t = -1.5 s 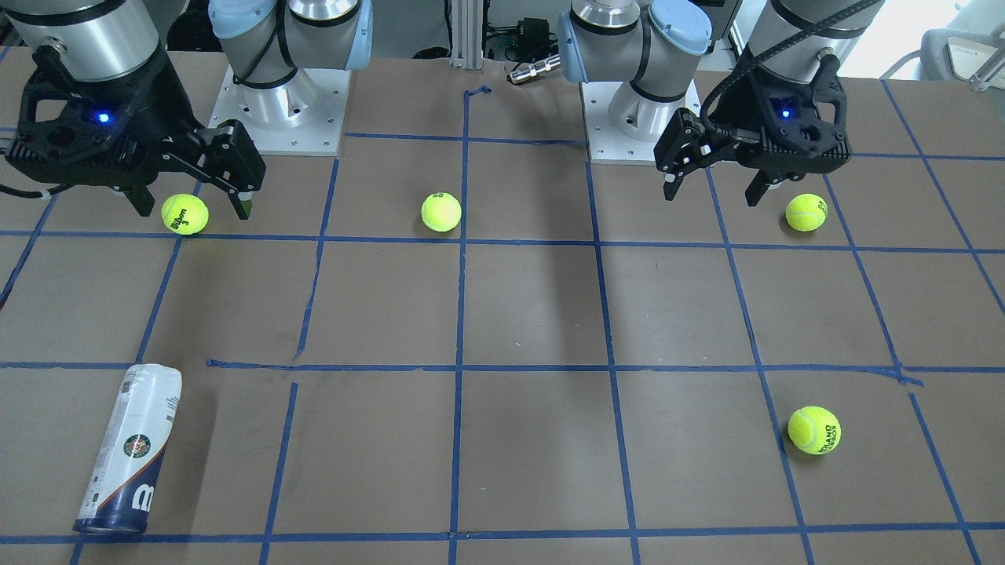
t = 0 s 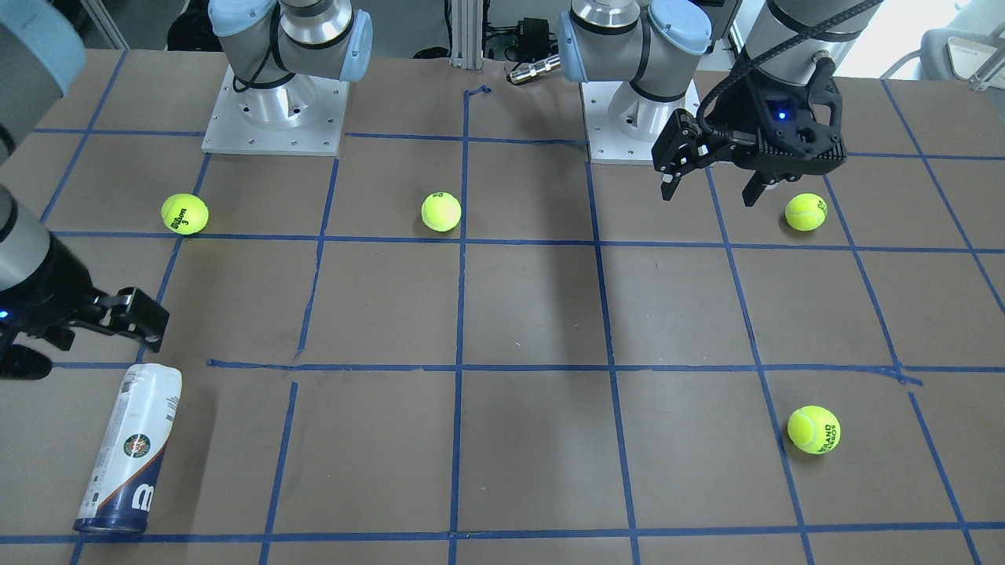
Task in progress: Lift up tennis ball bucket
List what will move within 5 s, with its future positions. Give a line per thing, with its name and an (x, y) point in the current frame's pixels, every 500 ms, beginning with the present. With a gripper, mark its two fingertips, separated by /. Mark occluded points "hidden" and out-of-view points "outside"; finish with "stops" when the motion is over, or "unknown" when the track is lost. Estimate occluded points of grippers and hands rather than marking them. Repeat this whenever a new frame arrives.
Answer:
white and blue tennis ball can: (130, 449) (130, 449) (130, 449) (130, 449) (130, 449) (130, 449) (151, 448) (180, 446) (210, 444) (300, 427) (397, 408)
robot's right gripper: (157, 343)/(75, 341) (127, 424)/(52, 423) (143, 450)/(72, 452) (159, 452)/(91, 455) (169, 452)/(104, 455) (173, 450)/(108, 453) (174, 450)/(112, 453) (169, 453)/(120, 457) (233, 442)/(181, 456) (349, 411)/(309, 446) (419, 395)/(399, 441)

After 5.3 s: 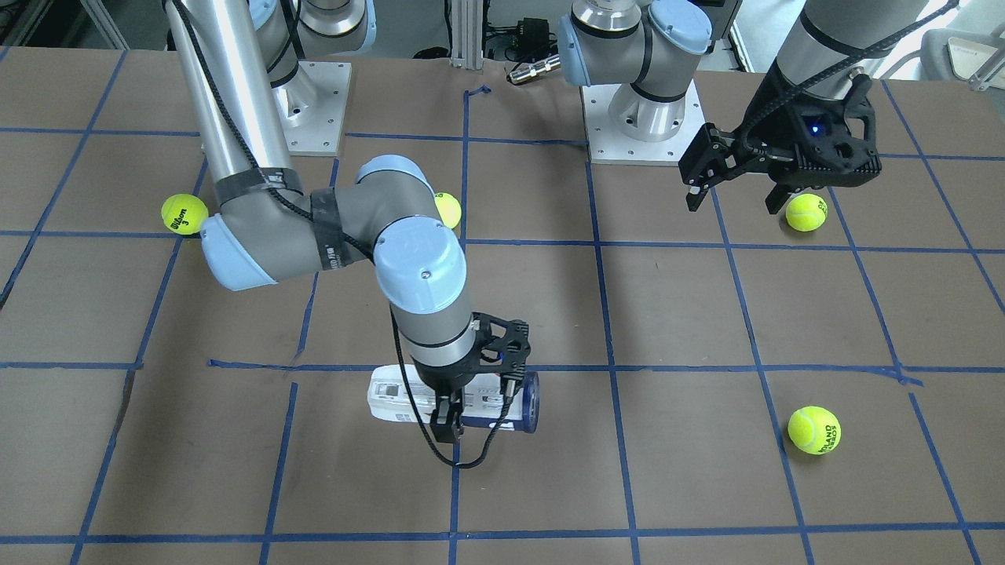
white and blue tennis ball can: (454, 397) (494, 381) (522, 371) (526, 373) (529, 375) stops
robot's left gripper: (765, 209)/(693, 207) (783, 208)/(711, 209) (784, 208)/(713, 209) (781, 209)/(710, 209) (780, 209)/(710, 209) (780, 210)/(709, 210) (777, 209)/(706, 209) (770, 222)/(701, 220) (710, 272)/(651, 263) (661, 326)/(610, 314) (645, 351)/(598, 341)
robot's right gripper: (465, 381)/(457, 428) (514, 354)/(519, 397) (525, 353)/(532, 394) (526, 355)/(534, 397) (525, 350)/(533, 400) (526, 345)/(531, 397) (507, 324)/(498, 382) (418, 252)/(383, 313) (307, 203)/(234, 254) (260, 191)/(167, 219) (270, 192)/(179, 203)

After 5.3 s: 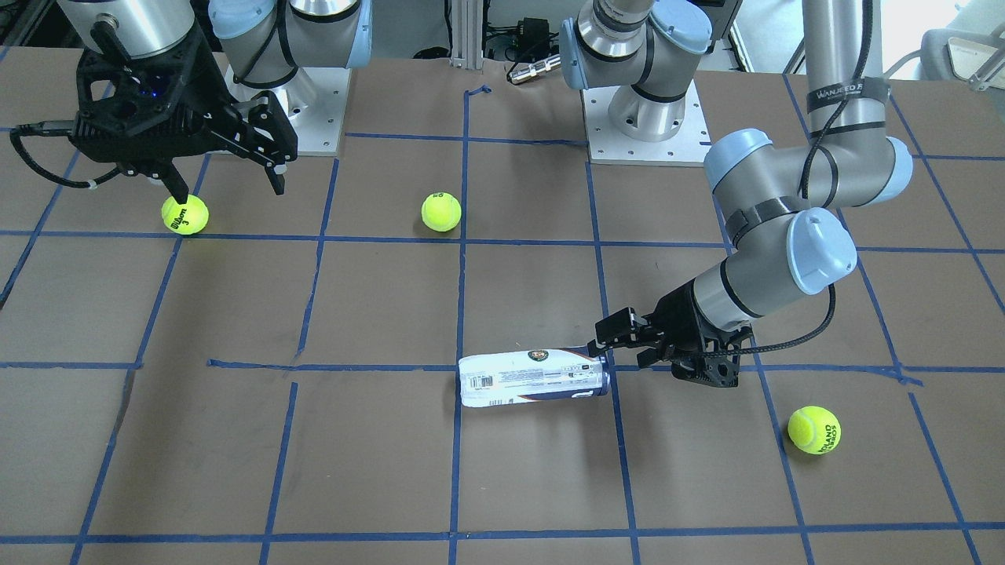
white and blue tennis ball can: (534, 377) (534, 377) (534, 377) (541, 381) (554, 391) (568, 401) (577, 404) (580, 397) stops
robot's left gripper: (637, 361)/(591, 352) (621, 366)/(578, 357) (603, 364)/(564, 356) (586, 362)/(564, 358) (587, 363)/(579, 363) (604, 375)/(603, 375) (607, 380)/(607, 380) (604, 370)/(604, 370) (585, 369)/(585, 369) (598, 360)/(550, 357) (626, 326)/(550, 321)

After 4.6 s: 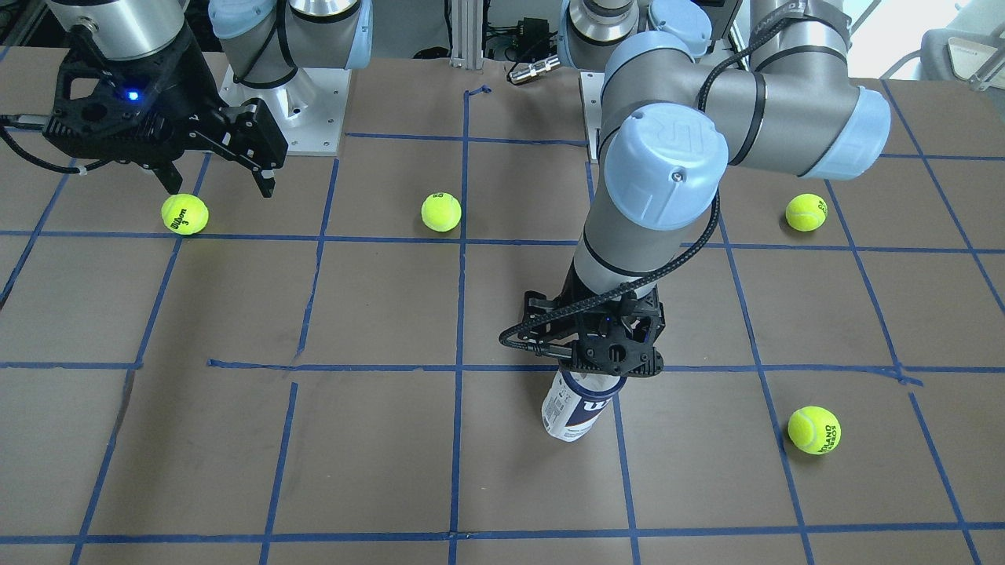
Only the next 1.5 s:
robot's left gripper: (605, 354)/(545, 350) (633, 321)/(556, 315) (710, 279)/(630, 274) (773, 236)/(695, 231)

